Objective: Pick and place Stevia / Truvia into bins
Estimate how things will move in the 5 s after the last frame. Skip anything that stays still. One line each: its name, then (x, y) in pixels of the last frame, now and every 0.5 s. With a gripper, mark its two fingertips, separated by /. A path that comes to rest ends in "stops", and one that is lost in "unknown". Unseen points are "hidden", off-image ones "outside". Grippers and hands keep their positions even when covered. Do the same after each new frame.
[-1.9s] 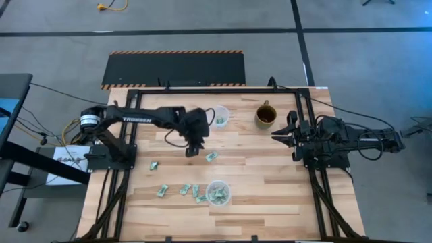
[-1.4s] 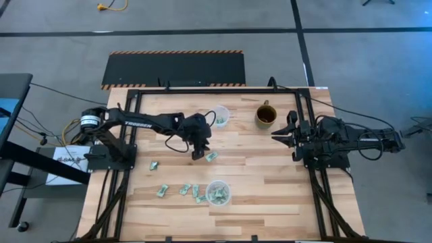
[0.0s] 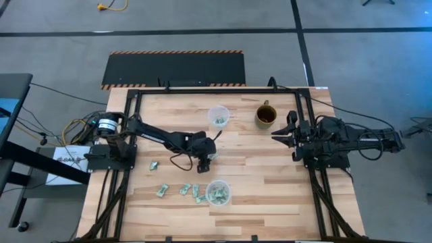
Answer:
green sweetener packet: (212, 157) (216, 157) hidden hidden hidden (217, 109) (218, 115) (219, 120) stops
robot's left gripper: (210, 150)/(212, 160) (214, 152)/(215, 162) (215, 156)/(215, 158) (214, 149)/(214, 149) (217, 118)/(217, 118) (218, 102)/(218, 102) (217, 112)/(218, 114) (217, 115)/(218, 120) (200, 130)/(200, 136) (182, 153)/(184, 158) (183, 167)/(183, 173)

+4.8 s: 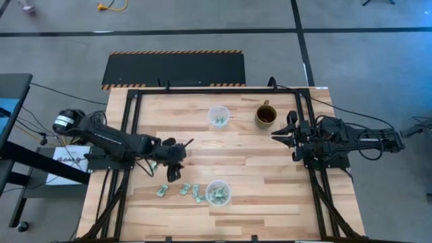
robot's left gripper: (183, 161)/(184, 167) (186, 172)/(185, 179) (186, 171)/(186, 179) (185, 173)/(186, 181) (185, 173)/(186, 181) (184, 171)/(185, 177) (185, 177)/(185, 183) (190, 187)/(189, 192) (189, 185)/(187, 194) stops

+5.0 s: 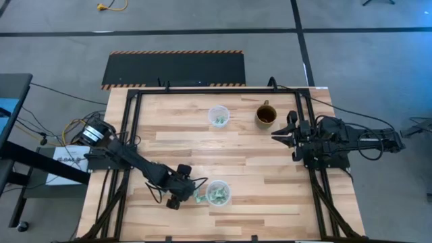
robot's left gripper: (188, 185)/(185, 194) (184, 184)/(183, 191) (185, 186)/(185, 186) (195, 176)/(195, 176) (210, 152)/(210, 152) (225, 114)/(225, 114) (223, 110)/(223, 110) (220, 111)/(220, 114) (207, 128)/(206, 132) (187, 162)/(186, 166) (195, 175)/(192, 181)

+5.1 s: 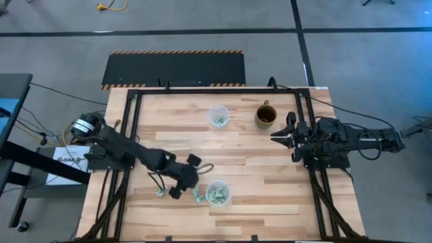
robot's left gripper: (199, 179)/(195, 185) (199, 188)/(193, 193) (199, 190)/(194, 193) (200, 187)/(195, 191) (198, 191)/(193, 196) (197, 189)/(191, 192) (199, 189)/(193, 192) (199, 188)/(194, 191) (204, 188)/(199, 192) (200, 184)/(196, 190) (200, 179)/(197, 185)

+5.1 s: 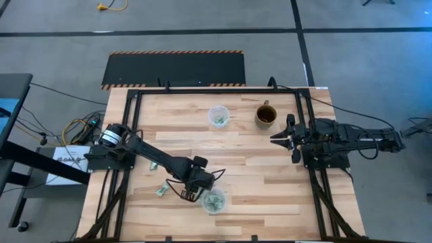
green sweetener packet: (196, 190) hidden hidden hidden hidden hidden hidden hidden hidden (219, 109) (218, 112)
robot's left gripper: (200, 179)/(198, 185) (199, 176)/(196, 182) (200, 165)/(197, 172) (198, 174)/(194, 180) (201, 174)/(195, 179) (200, 175)/(194, 178) (200, 174)/(194, 177) (197, 176)/(196, 176) (207, 157)/(207, 157) (219, 107)/(219, 107) (217, 112)/(217, 112)

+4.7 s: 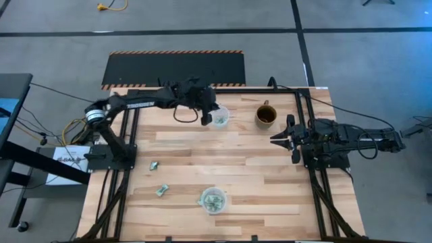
green sweetener packet: (219, 109) (217, 113) (218, 117) stops
clear plastic tub of packets: (214, 200) (214, 200) (214, 200) (214, 200) (214, 200) (214, 200) (215, 200) (221, 200) (225, 200) stops
robot's left gripper: (220, 108)/(220, 108) (216, 111)/(216, 111) (217, 111)/(218, 115) (200, 130)/(200, 134) (185, 175)/(184, 178) (191, 196)/(191, 198) (200, 201)/(200, 202) (212, 199)/(212, 199) (212, 200)/(212, 200) (203, 193)/(203, 193) (200, 197)/(200, 199)

